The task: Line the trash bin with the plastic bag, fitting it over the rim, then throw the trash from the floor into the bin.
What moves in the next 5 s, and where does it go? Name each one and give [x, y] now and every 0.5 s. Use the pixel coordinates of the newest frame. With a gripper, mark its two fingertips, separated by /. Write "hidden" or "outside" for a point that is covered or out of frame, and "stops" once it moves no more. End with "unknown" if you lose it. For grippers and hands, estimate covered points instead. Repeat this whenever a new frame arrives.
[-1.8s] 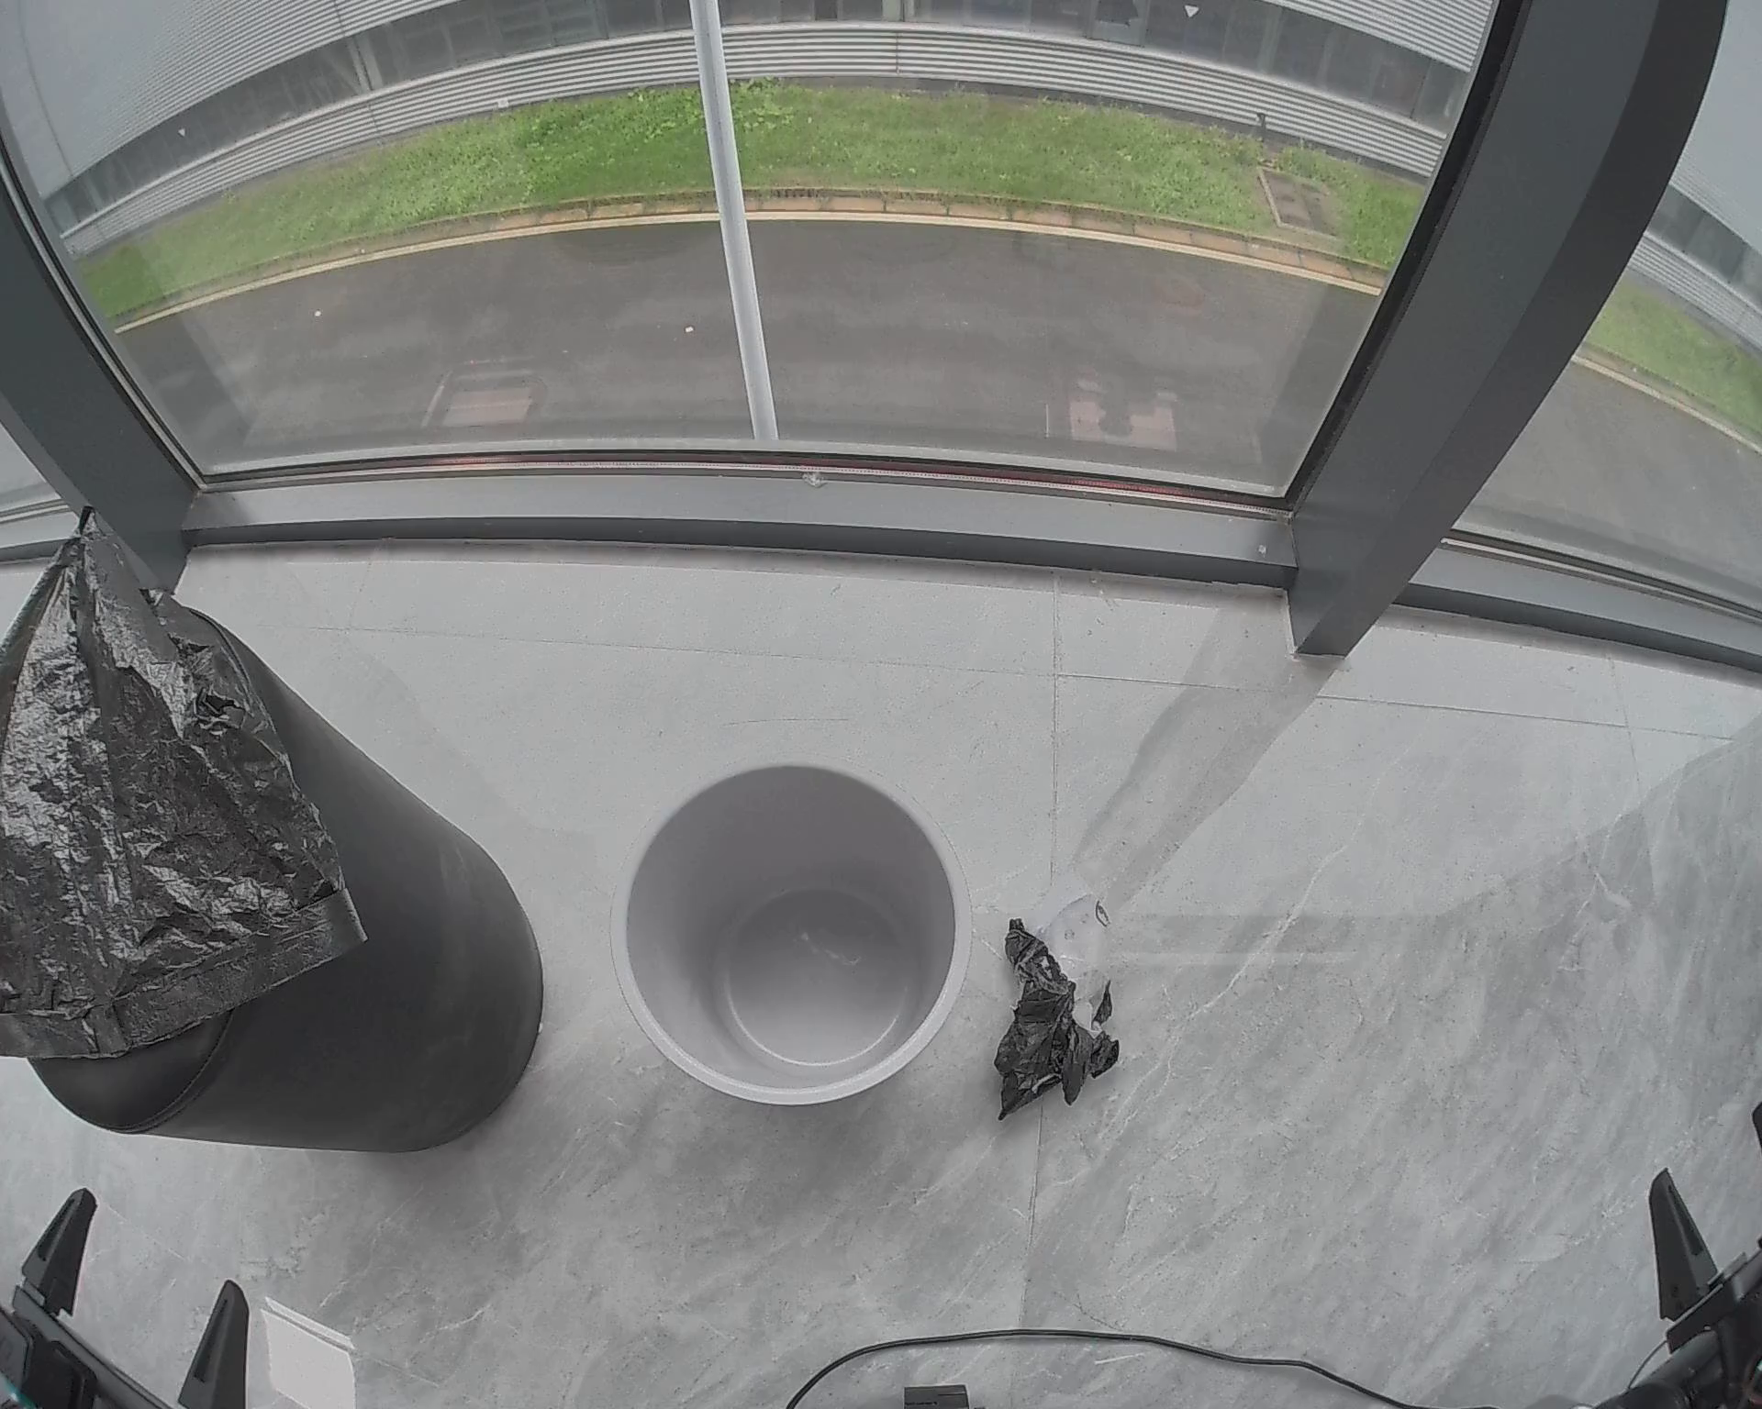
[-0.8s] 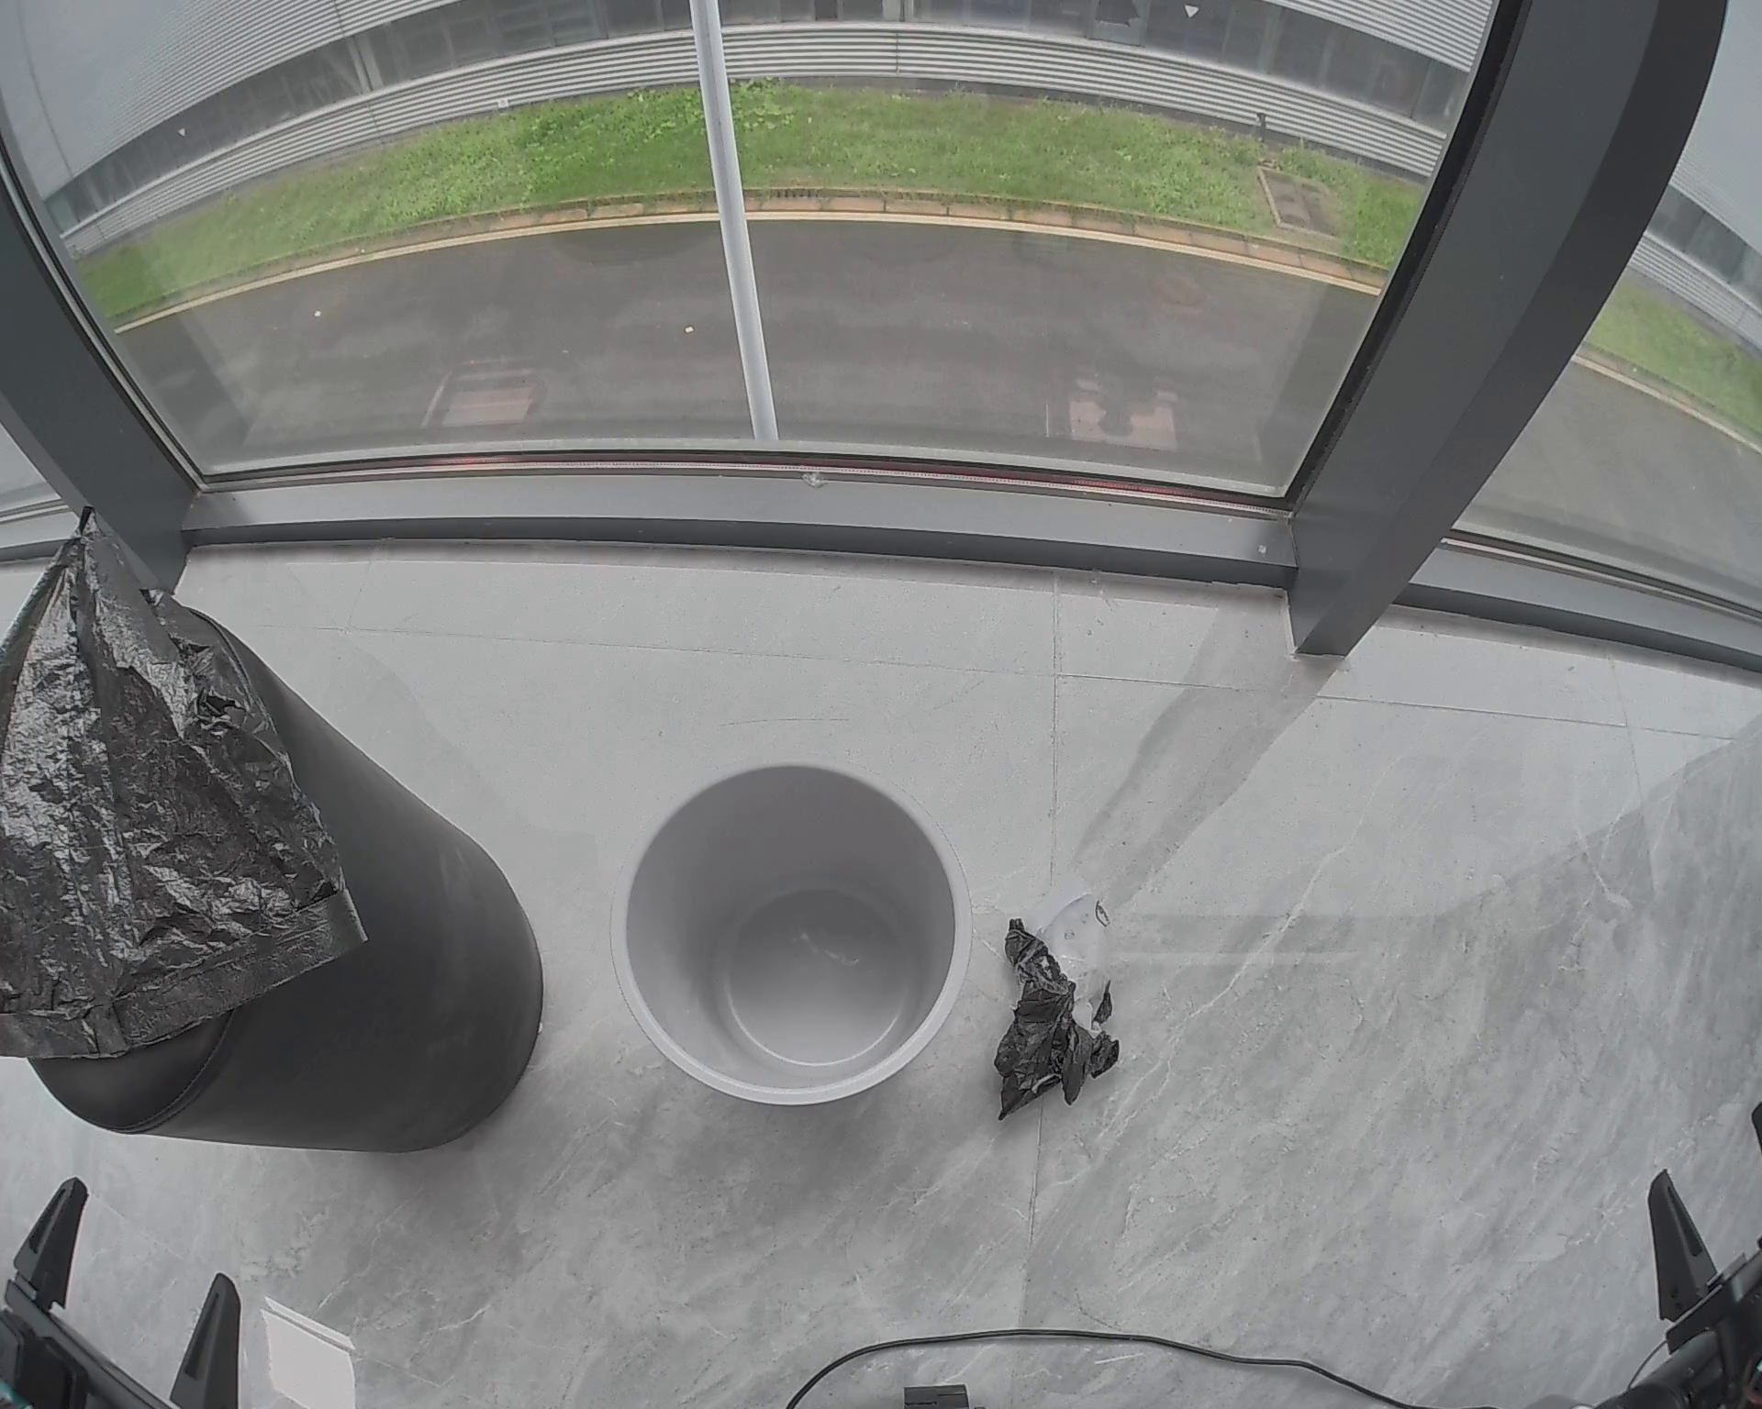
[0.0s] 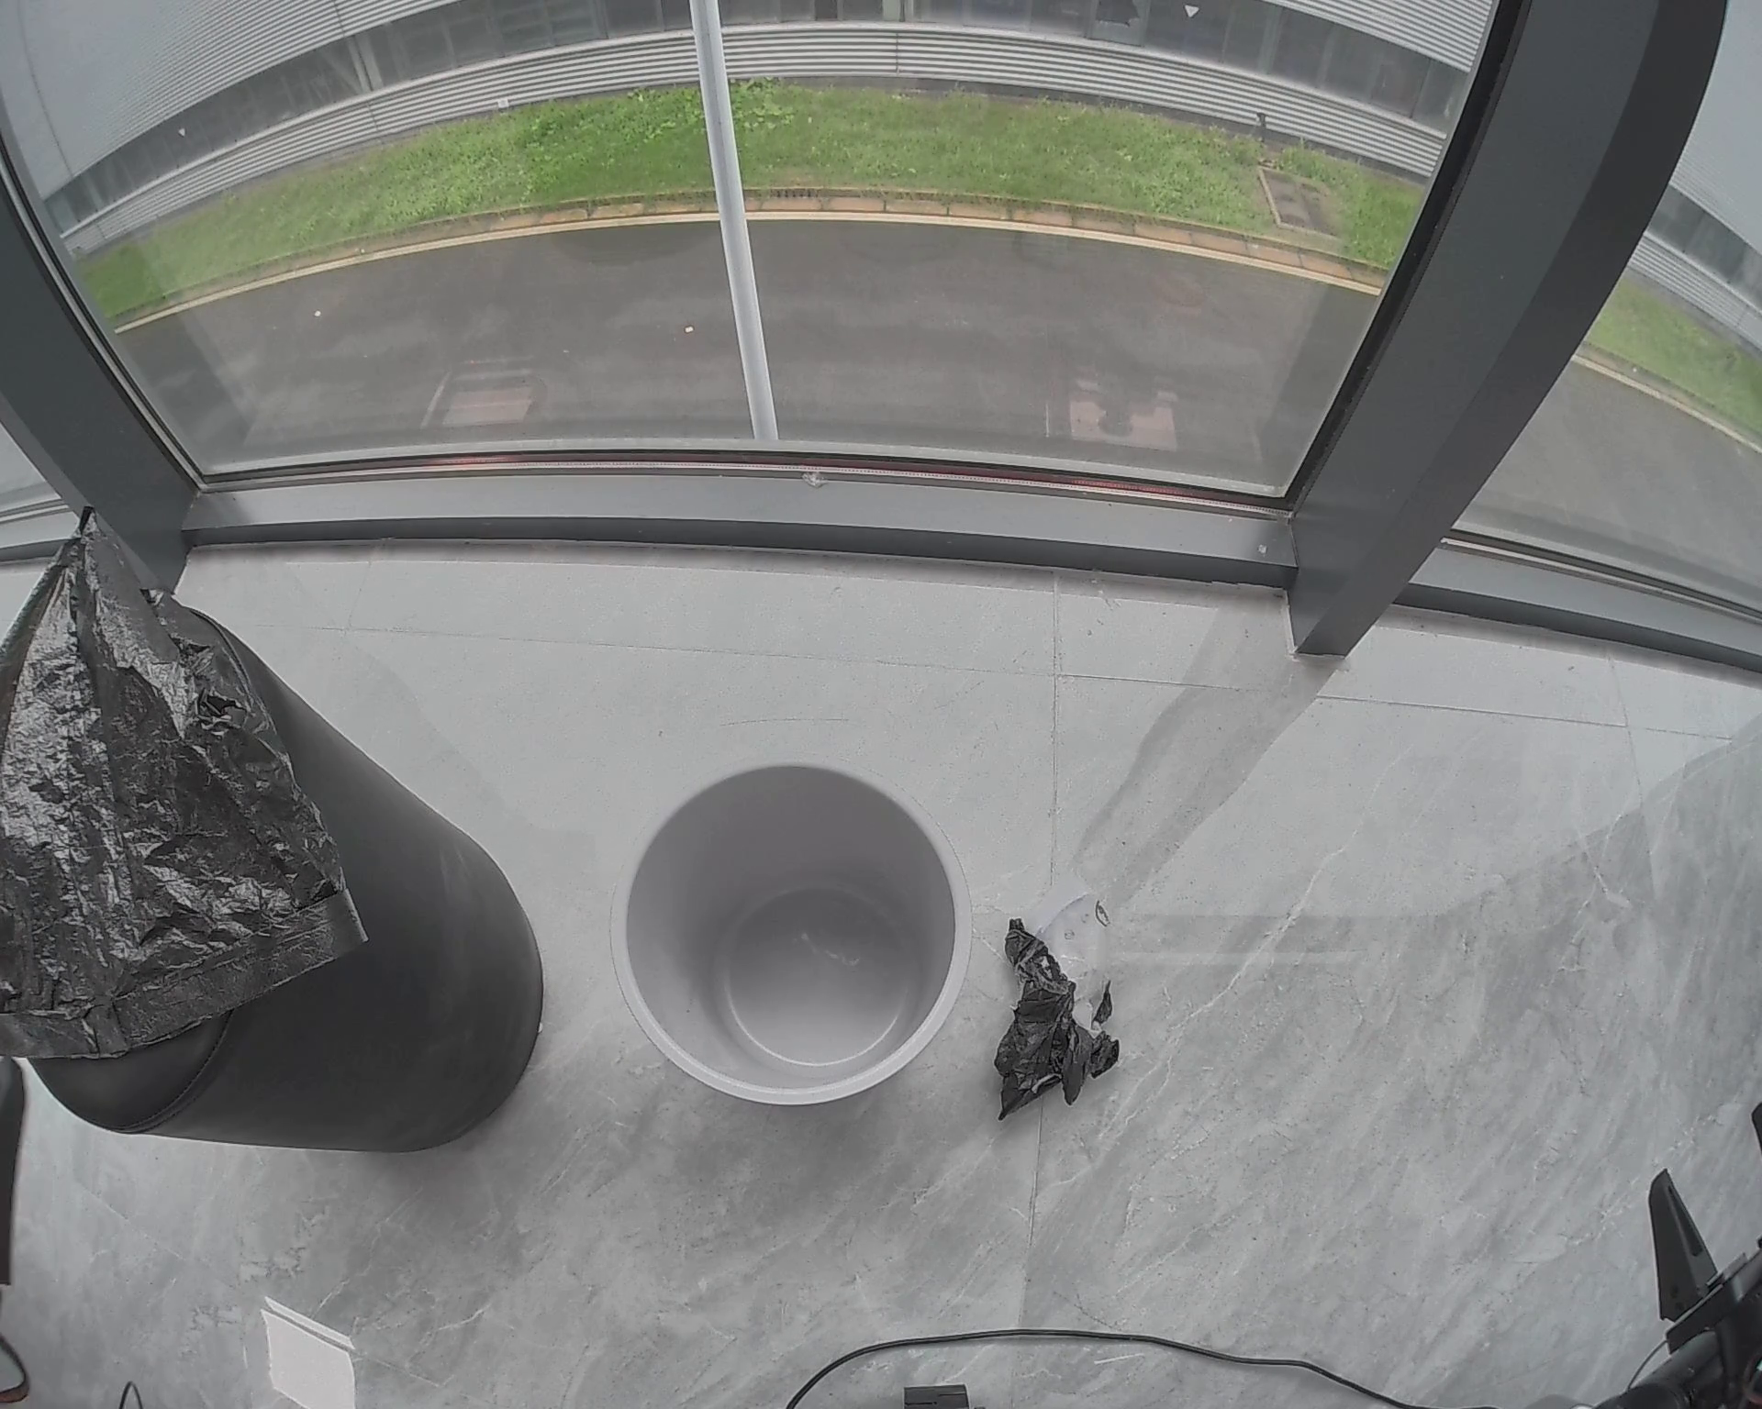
black plastic bag: [154, 820] [154, 820] [154, 820] [154, 820] [154, 820] [154, 820] [147, 808] [135, 788] [126, 789] [160, 793] [259, 809]
robot's left gripper: outside/[25, 1062] [106, 932]/[246, 1116] [173, 943]/[300, 1110] [200, 868]/[325, 1029] [245, 821]/[361, 977] [239, 810]/[352, 965] [294, 881]/[298, 887] [299, 780]/[305, 785] [202, 586]/[206, 583] [230, 627]/[229, 619] [333, 639]/[331, 629]

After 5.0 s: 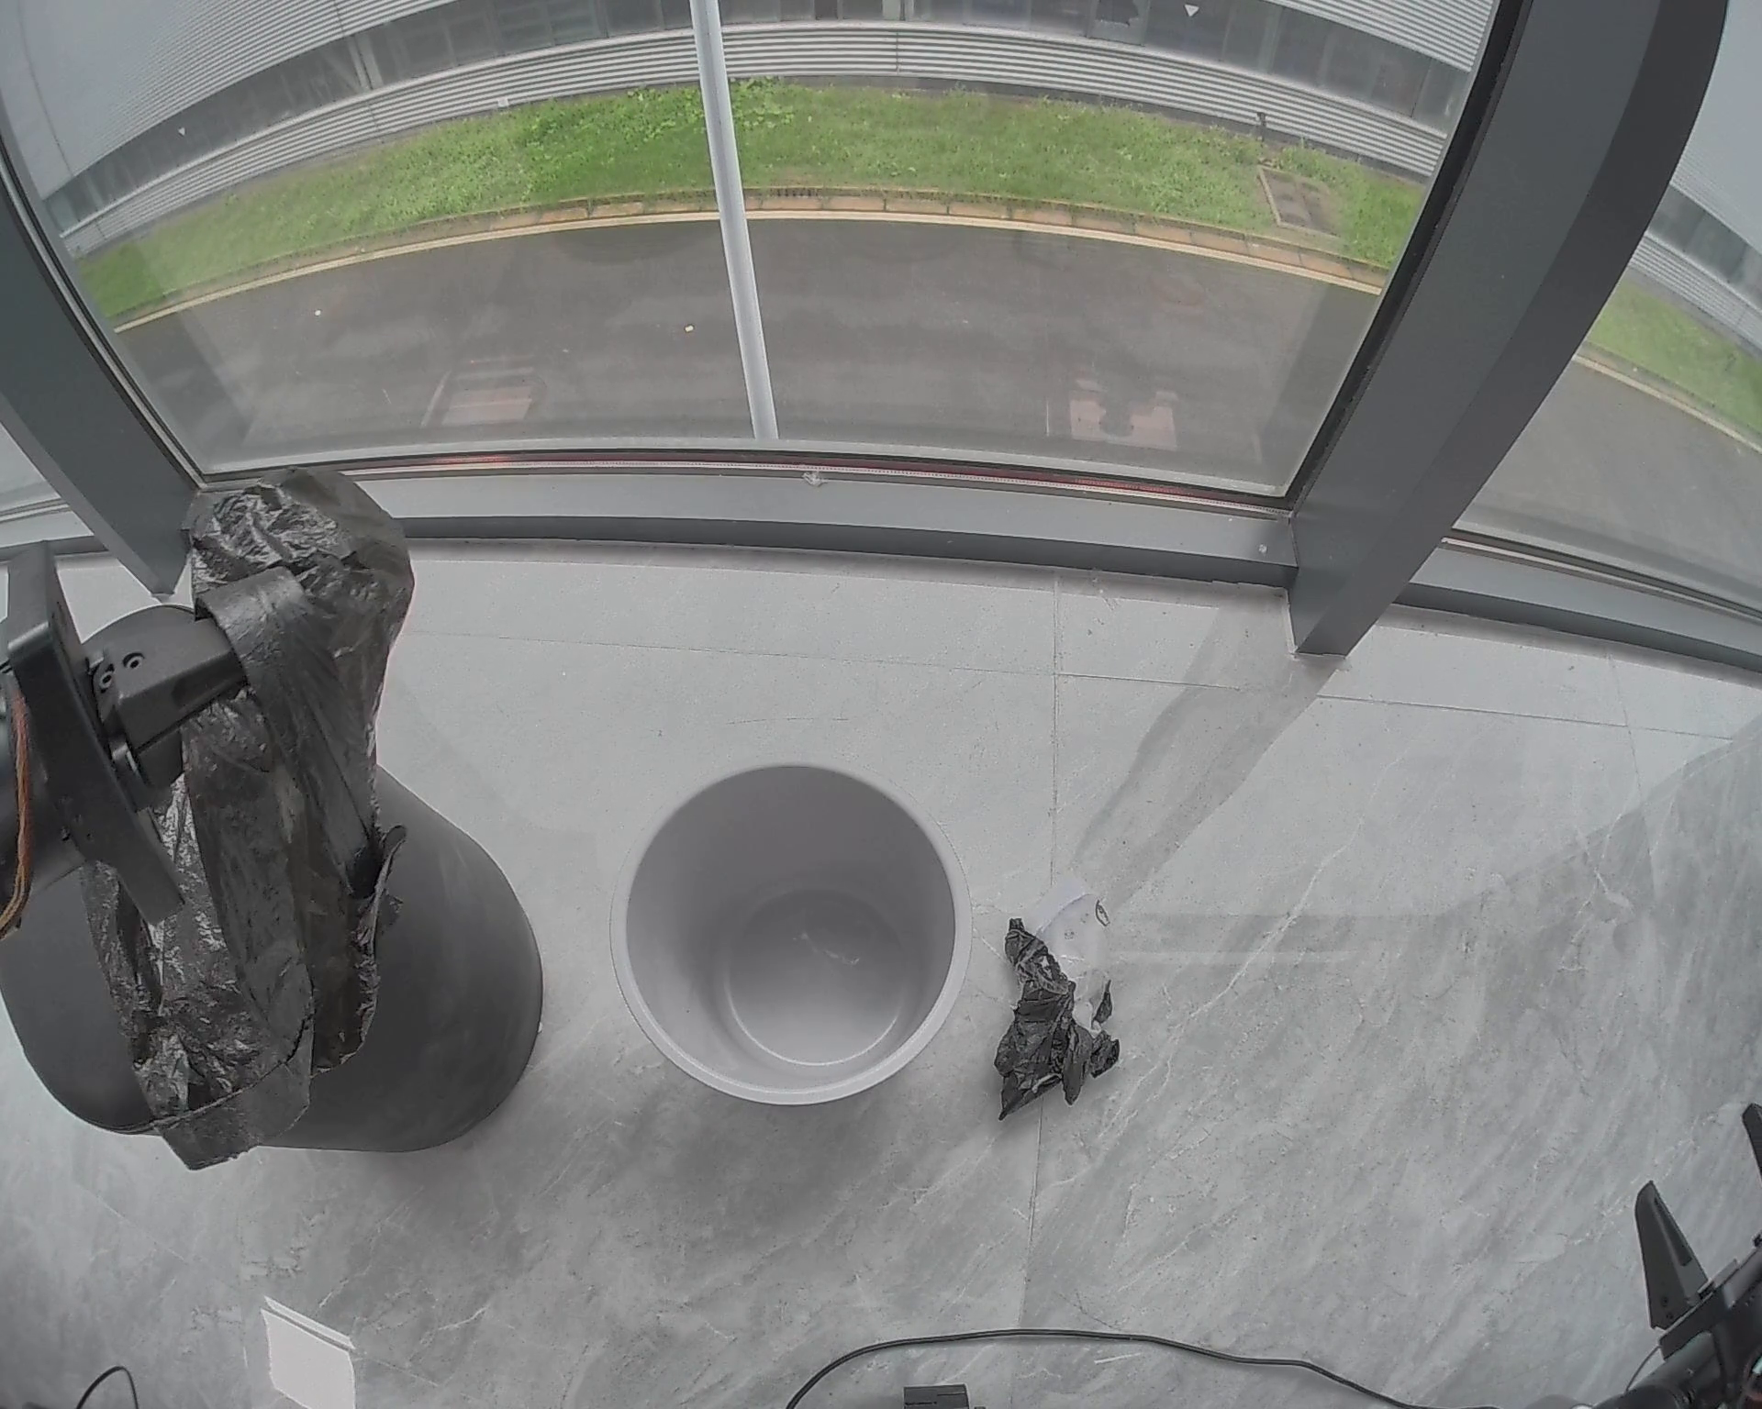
black plastic bag: [259, 809] [391, 737] [479, 685] [568, 633] [635, 590] [619, 583] [600, 579] [569, 582] [573, 634] [613, 748] [702, 938]
robot's left gripper: [333, 639]/[331, 629] [488, 572]/[487, 561] [576, 445]/[576, 433] [662, 360]/[662, 347] [664, 323]/[664, 309] [656, 317]/[656, 303] [607, 322]/[607, 308] [577, 303]/[576, 288] [557, 316]/[557, 301] [514, 456]/[514, 444] [541, 653]/[540, 644]
robot's right gripper: [1656, 1183]/[1752, 1112] outside [1707, 628]/outside [1185, 684]/[1352, 680] [853, 925]/[1056, 851] [757, 970]/[955, 891] [692, 996]/[877, 907] [708, 956]/[885, 878] [794, 934]/[801, 931] [853, 1080]/[859, 1074] [908, 1194]/[913, 1188]

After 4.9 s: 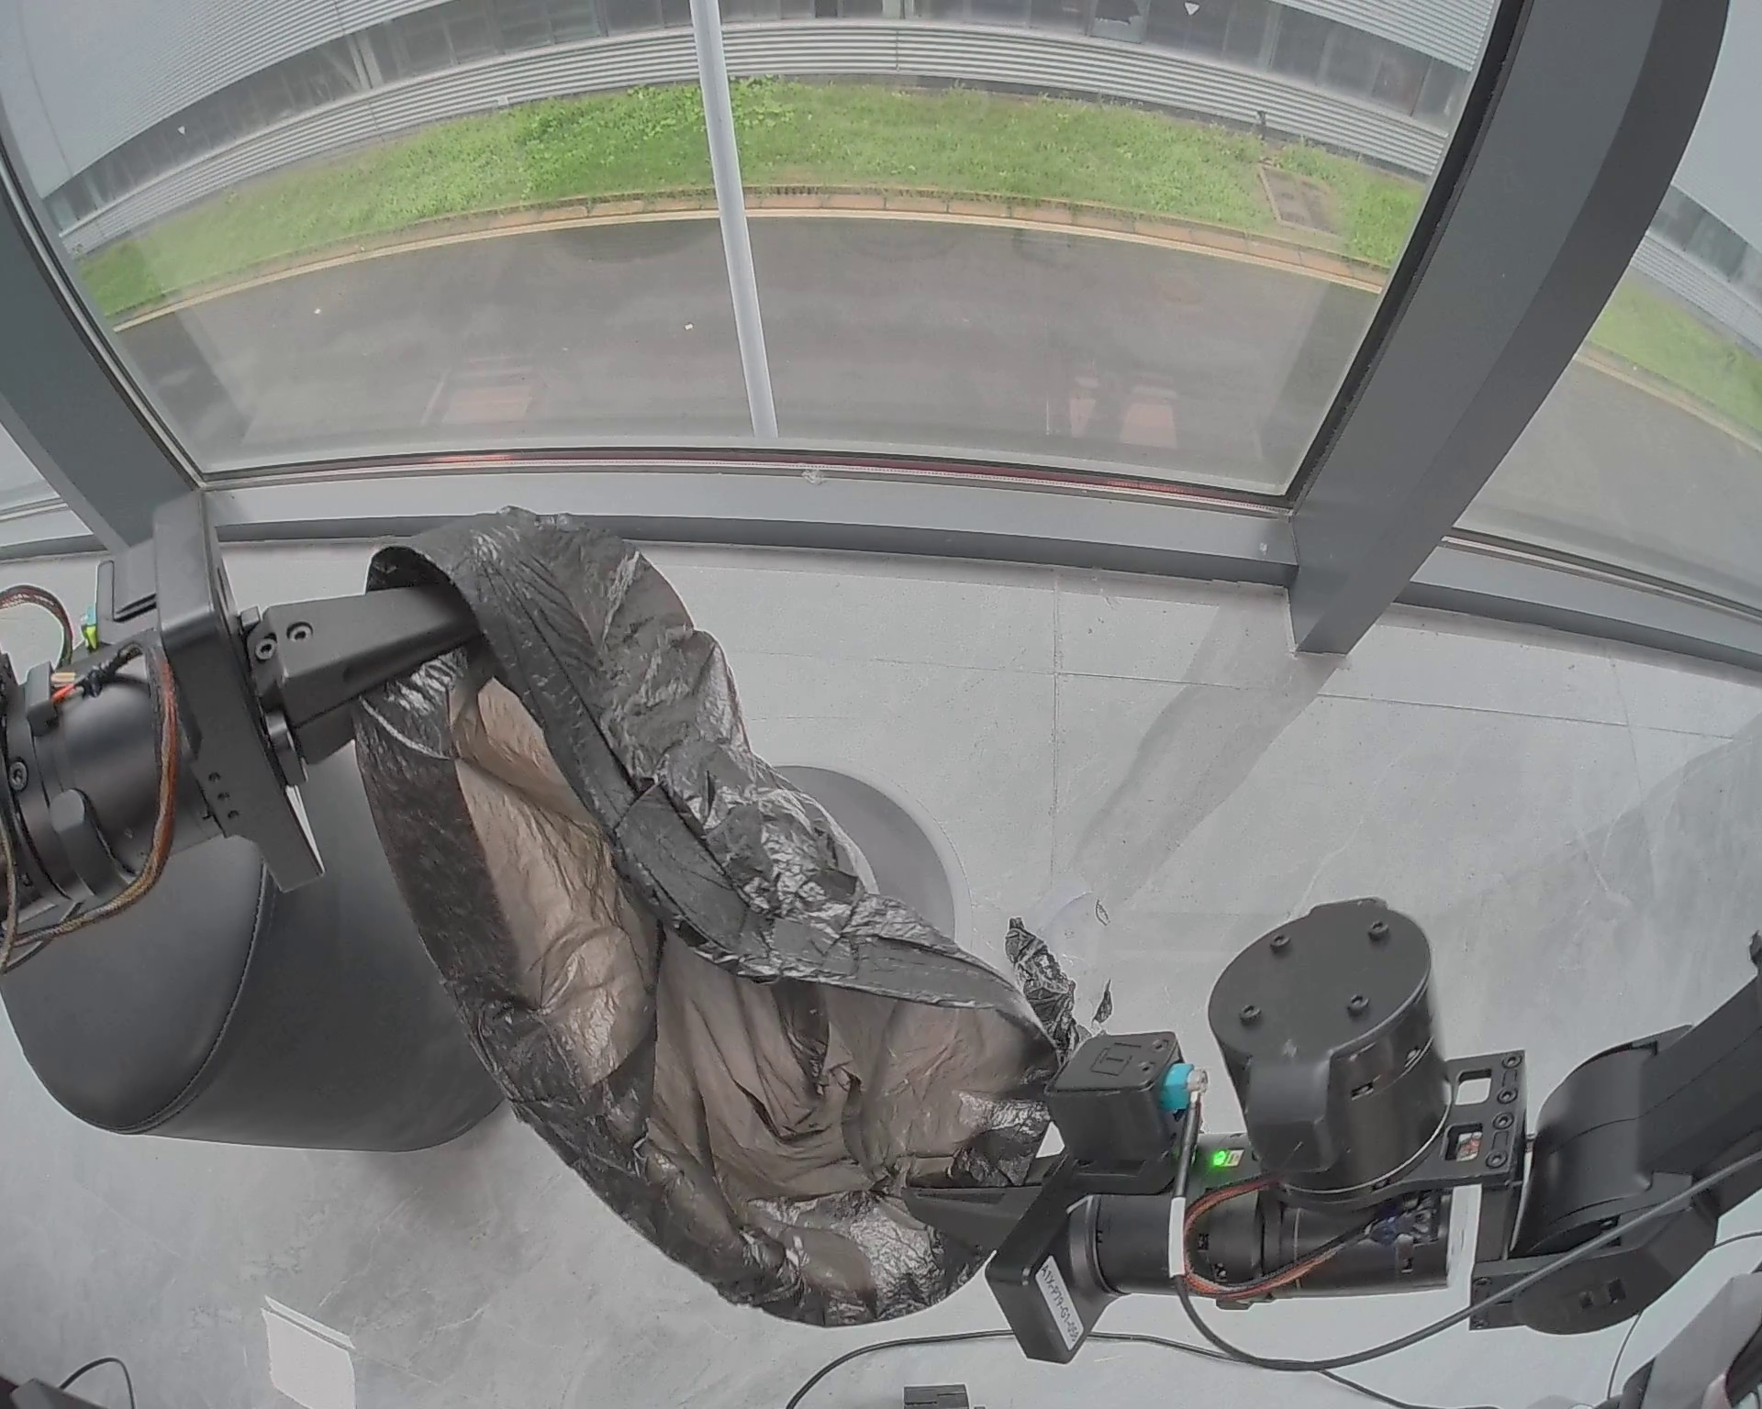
black plastic bag: [688, 936] [755, 947] [777, 934] [768, 904] [769, 880] [782, 872] [792, 895] [801, 935] [807, 961] stops
robot's left gripper: [522, 629]/[521, 620] [620, 732]/[620, 725] [627, 716]/[628, 710] [636, 683]/[637, 677] [657, 717]/[658, 712] [669, 716]/[670, 711] [677, 759]/[678, 754] [662, 835]/[663, 830] [644, 893]/[646, 889] [637, 944]/[639, 940] [646, 954]/[648, 950]
robot's right gripper: [912, 1195]/[918, 1189] [912, 1157]/[917, 1151] [861, 1076]/[866, 1071] [819, 1042]/[825, 1039] [872, 1001]/[877, 999] [885, 950]/[890, 948] [909, 998]/[914, 995] [949, 1022]/[954, 1020] [955, 1021]/[961, 1019] [970, 1053]/[975, 1050] [975, 1050]/[980, 1048]

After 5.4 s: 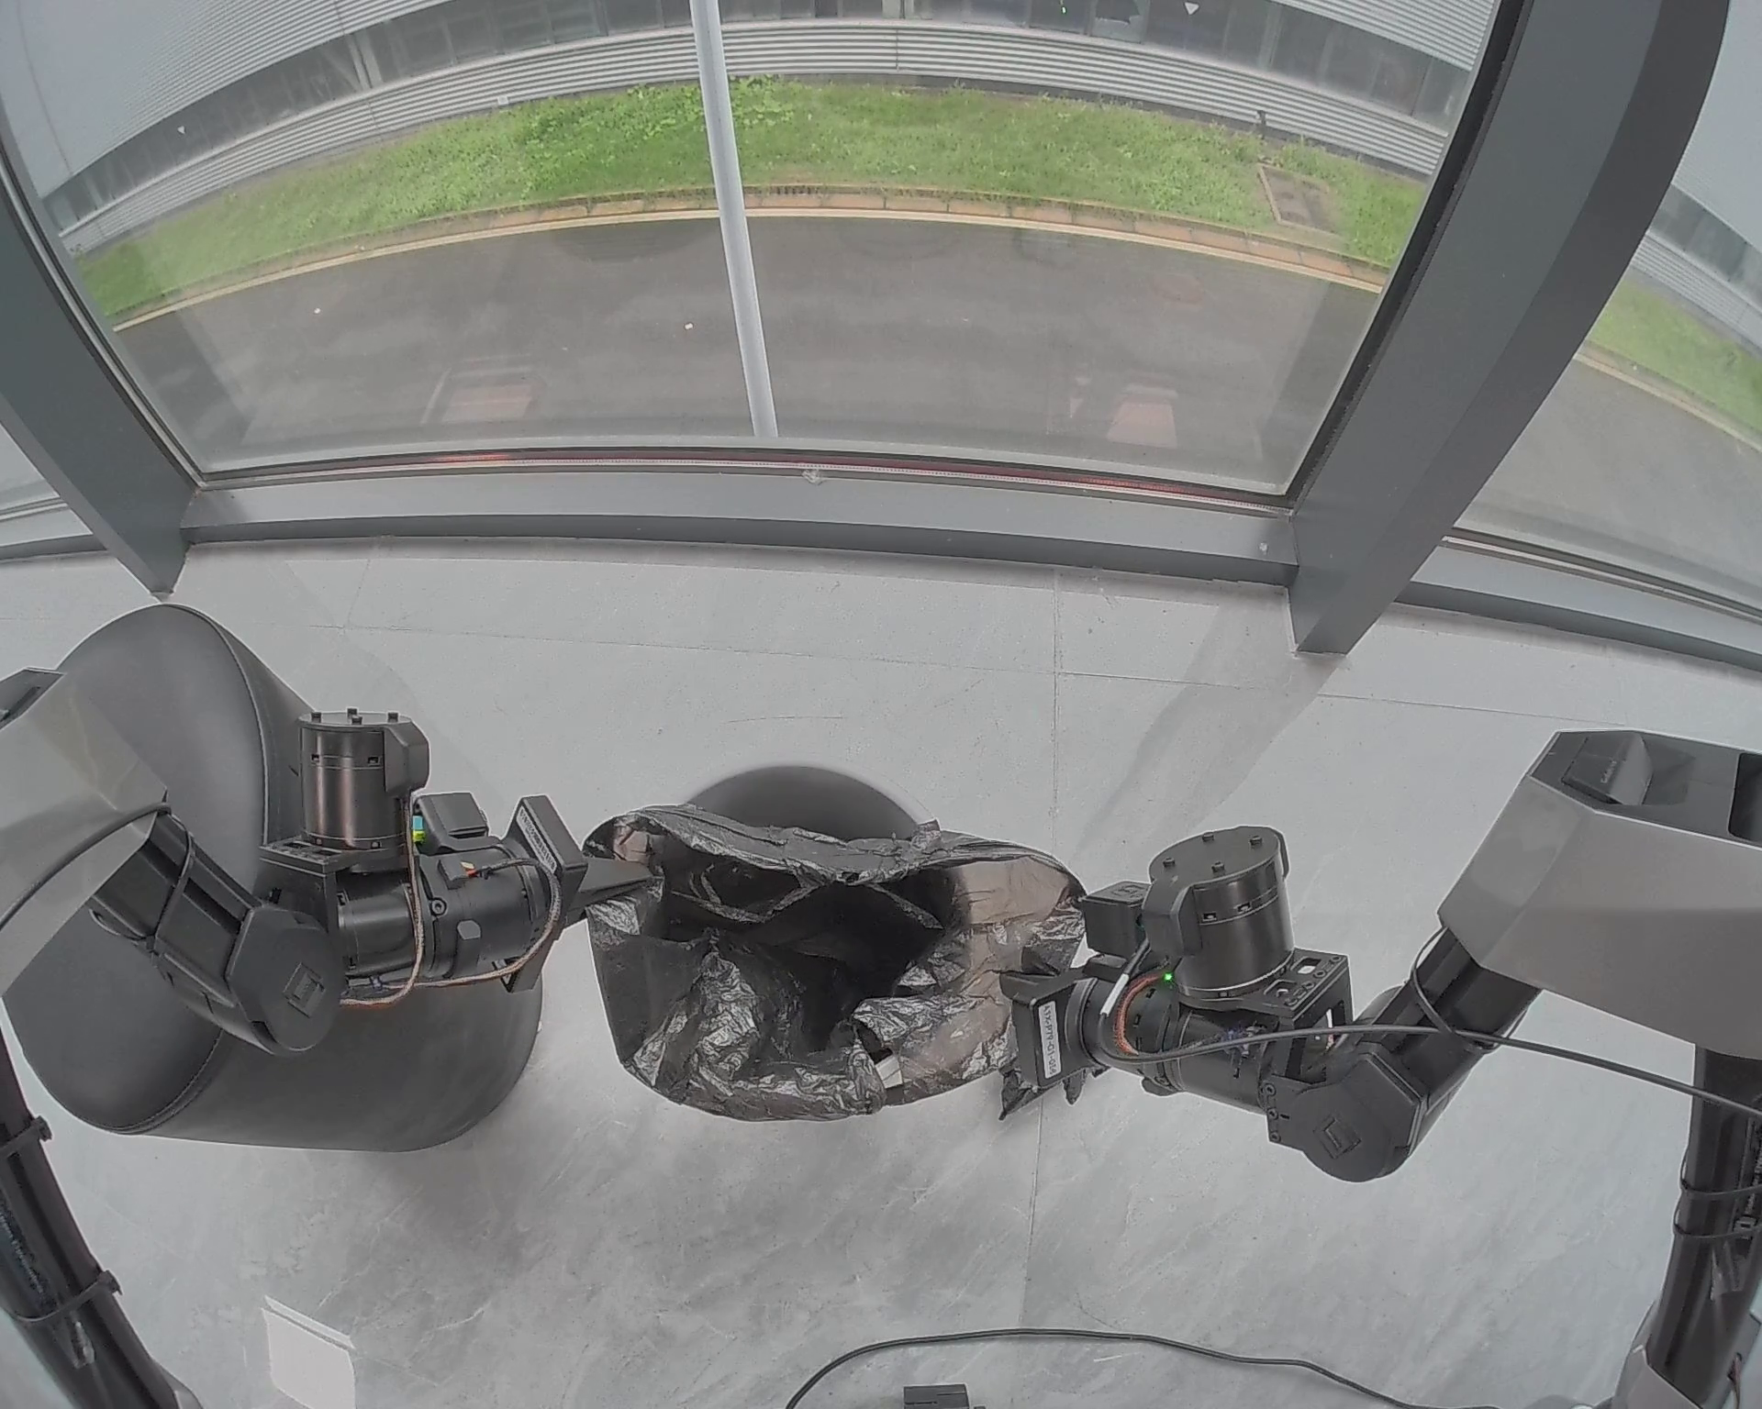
black plastic bag: [823, 960] [814, 957] [798, 955] [787, 951] [781, 947] [780, 932] [782, 918] stops
robot's left gripper: [650, 891]/[653, 887] [651, 882]/[653, 879] [646, 885]/[648, 881] [643, 872]/[645, 868] [643, 868]/[645, 864] [643, 859]/[645, 856] [645, 849]/[648, 846] [621, 857]/[643, 836] [563, 862]/[652, 819] [552, 846]/[646, 809] [538, 848]/[627, 803]
robot's right gripper: [1008, 981]/[1012, 979] [1001, 948]/[1007, 947] [955, 948]/[1082, 904] [863, 895]/[1001, 824] [800, 918]/[929, 839] [823, 791]/[954, 727] [840, 743]/[971, 687] [849, 735]/[979, 682] [851, 732]/[982, 680] [850, 718]/[980, 668] [849, 733]/[978, 690]

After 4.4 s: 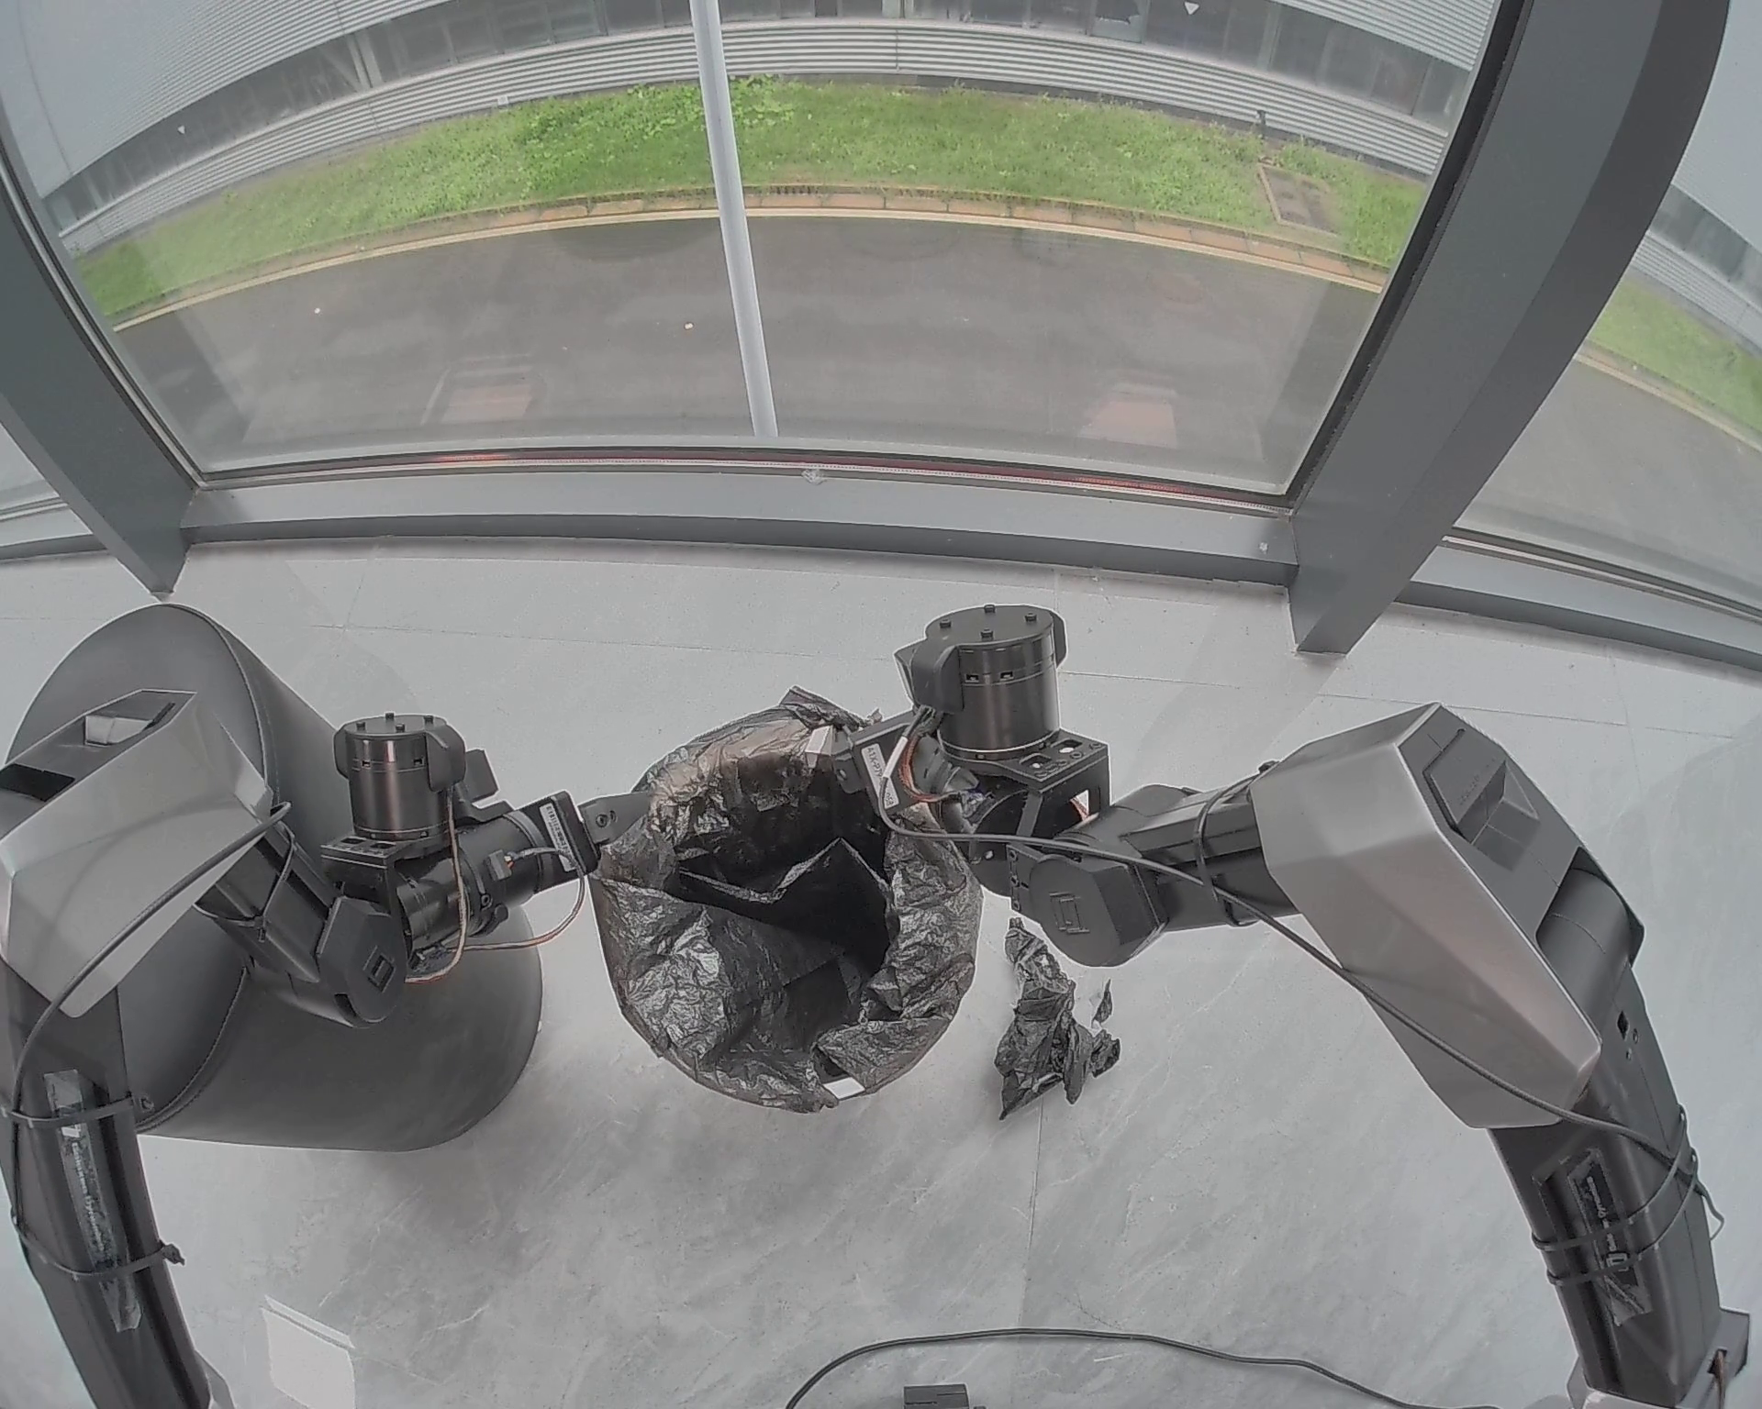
robot's left gripper: [550, 850]/[645, 814] [544, 847]/[635, 805] [524, 848]/[613, 798] [544, 897]/[623, 822] [540, 882]/[617, 809] [534, 880]/[610, 806] [534, 873]/[609, 798] [524, 866]/[598, 790] stops
robot's right gripper: [849, 726]/[980, 674] [849, 731]/[977, 687] [841, 758]/[975, 714] [743, 853]/[891, 802] [679, 905]/[816, 852] [692, 953]/[819, 902] [722, 941]/[847, 897] [745, 935]/[890, 885] [1009, 851]/[1148, 812] [1030, 818]/[1153, 787] [1011, 877]/[1125, 841]

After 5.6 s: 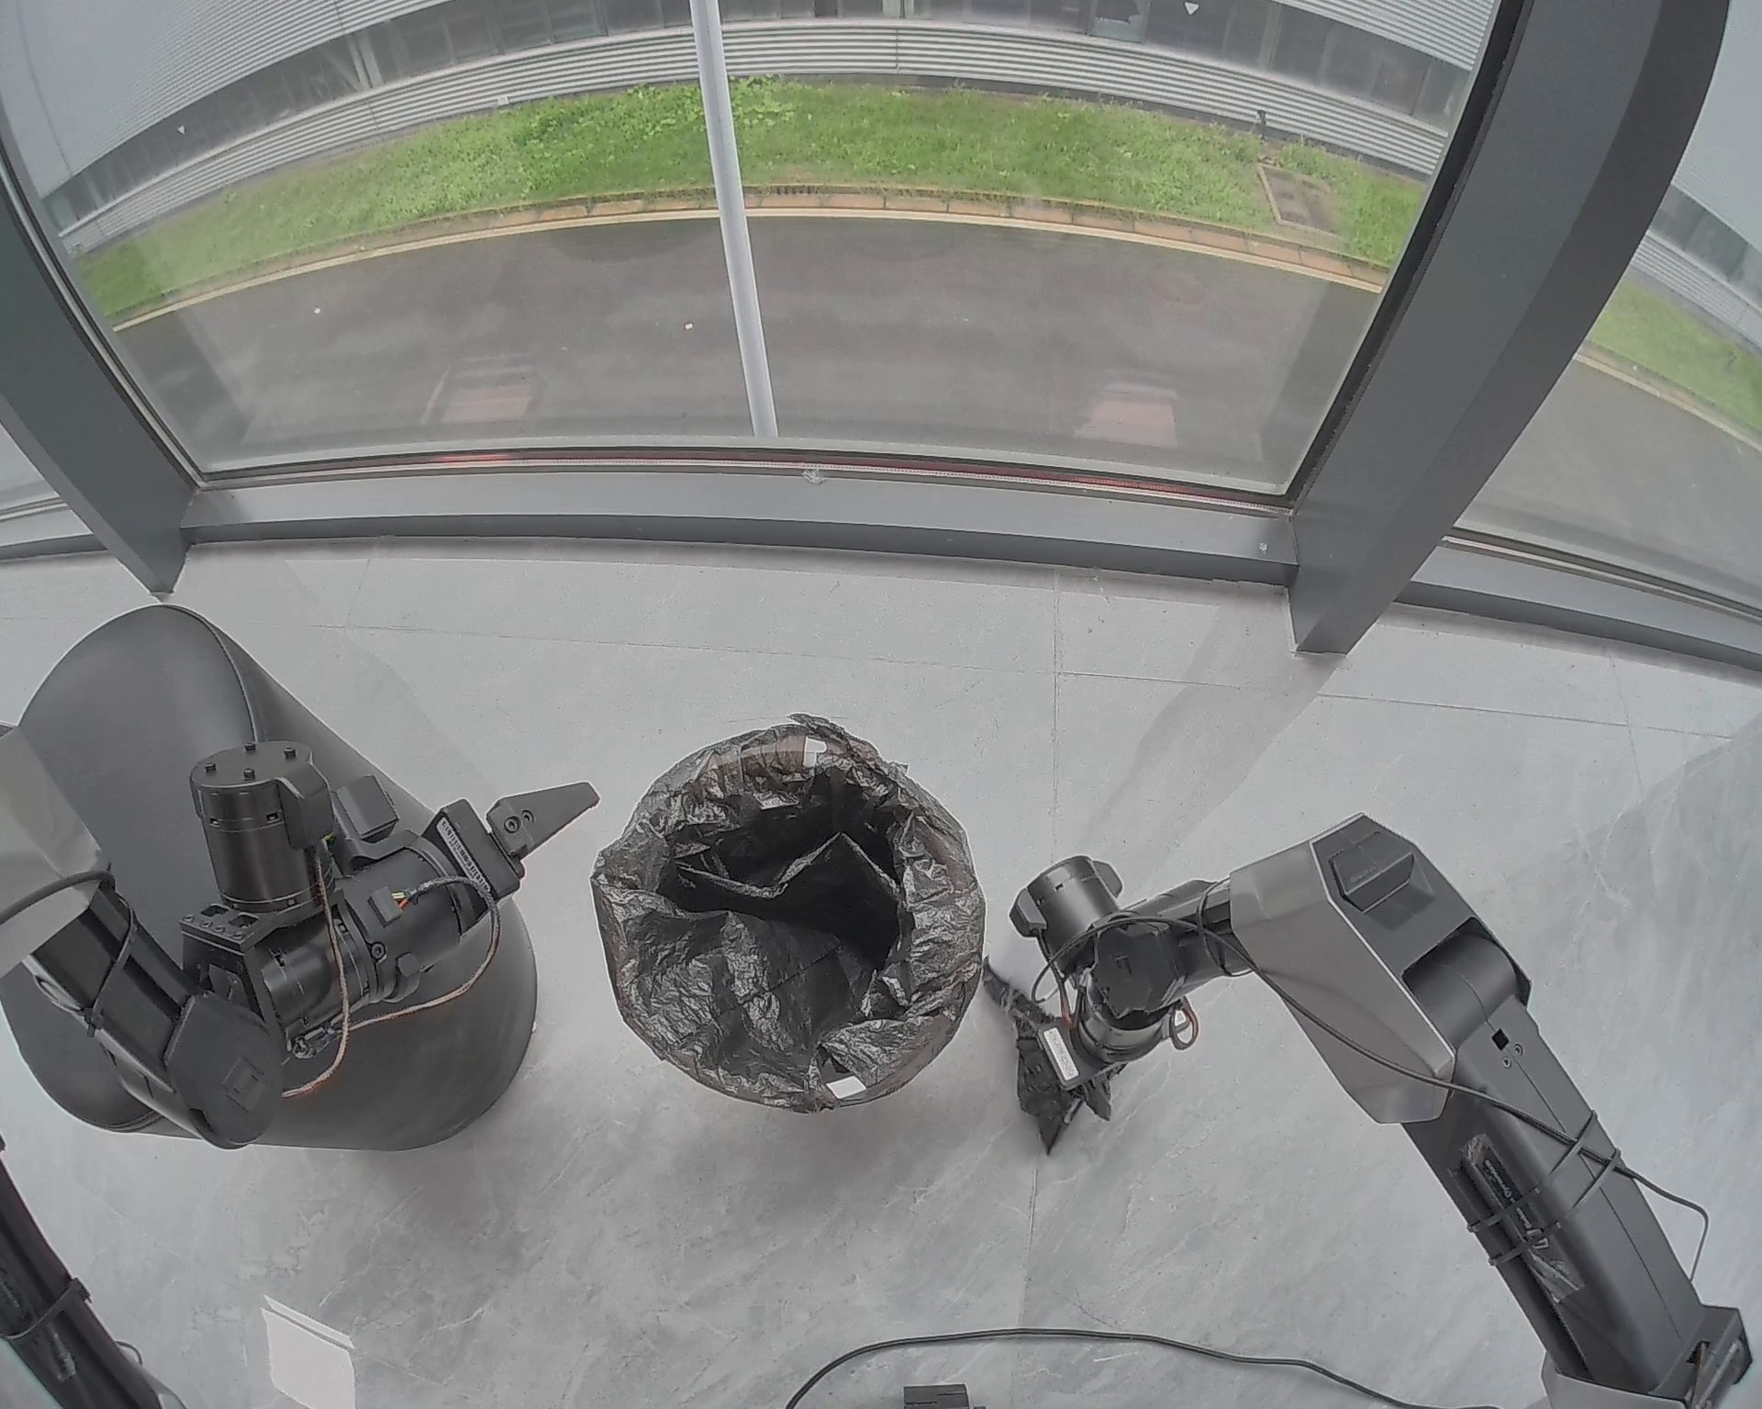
crumpled black and white trash: [1054, 1035] [1041, 1070] [1038, 1066] [1029, 1063] [1027, 1056] [1067, 1011] [1089, 883] [888, 841] [688, 798] [709, 837] [732, 936]
robot's right gripper: [1055, 1076]/[1154, 1027] [1078, 1150]/[1173, 1099] [1033, 1096]/[1133, 1044] [980, 1074]/[1070, 1008] [1021, 1054]/[1028, 1049] [1067, 1023]/[1072, 1019] [1105, 844]/[1111, 840] [801, 796]/[808, 789] [712, 805]/[719, 798] [722, 815]/[742, 797] [658, 872]/[785, 757]

